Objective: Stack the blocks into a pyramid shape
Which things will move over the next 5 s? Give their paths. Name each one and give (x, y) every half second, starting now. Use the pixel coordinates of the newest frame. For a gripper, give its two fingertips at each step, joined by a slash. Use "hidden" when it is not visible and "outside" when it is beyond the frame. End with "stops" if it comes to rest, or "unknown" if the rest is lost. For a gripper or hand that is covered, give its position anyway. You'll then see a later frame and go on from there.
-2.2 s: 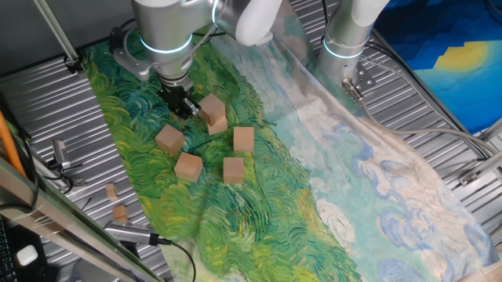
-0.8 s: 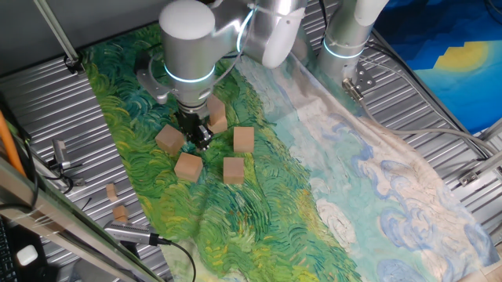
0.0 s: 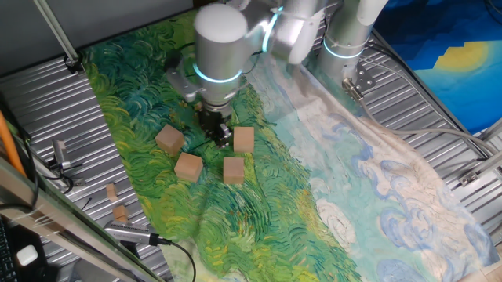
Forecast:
gripper: (217, 147)/(209, 138) (229, 143)/(221, 134) (238, 139)/(229, 130) (240, 139)/(227, 126) (240, 137)/(227, 124) (241, 137)/(226, 125) (242, 135)/(225, 127) (243, 133)/(224, 129) (243, 132)/(224, 130) (231, 122)/(212, 121) (232, 120)/(213, 119)

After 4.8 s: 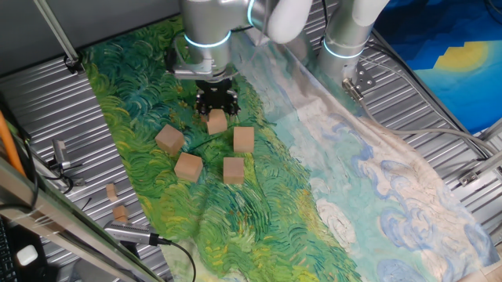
wooden block: (210, 108) (210, 108) (210, 108) (210, 108) (210, 107) (210, 107) (209, 104) (208, 99) stops
gripper: (230, 119)/(210, 119) (235, 124)/(216, 122) (230, 120)/(209, 120) (223, 105)/(200, 108) (222, 97)/(196, 101) (222, 99)/(197, 103) (222, 103)/(197, 106) (218, 103)/(199, 104) (216, 92)/(198, 94) (213, 89)/(195, 92) (214, 94)/(196, 96)

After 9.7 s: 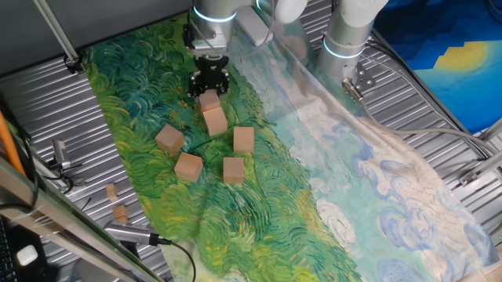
wooden block: (209, 102) (209, 104) (209, 106) (210, 108) (210, 109) (211, 110) (209, 112) (208, 113) stops
gripper: (217, 101)/(199, 103) (216, 104)/(198, 106) (217, 105)/(199, 108) (218, 108)/(201, 110) (218, 108)/(201, 111) (218, 110)/(201, 112) (217, 111)/(200, 114) (212, 110)/(195, 113) (219, 114)/(202, 118) stops

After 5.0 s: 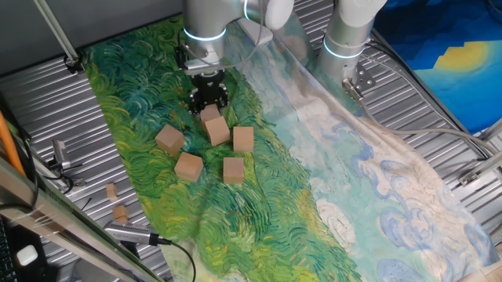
gripper: (218, 115)/(201, 119) (218, 113)/(201, 118) (221, 110)/(198, 116) (228, 103)/(198, 109) (230, 106)/(203, 107) (219, 111)/(212, 111) (216, 110)/(216, 110) stops

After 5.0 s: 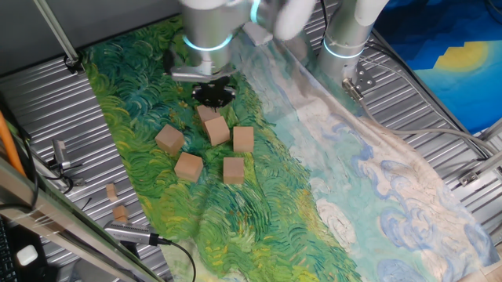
gripper: (216, 110)/(216, 110) (216, 110)/(216, 110) (217, 110)/(217, 110) (217, 110)/(217, 110) (219, 110)/(219, 110) (233, 112)/(233, 112) (238, 114)/(238, 114) stops

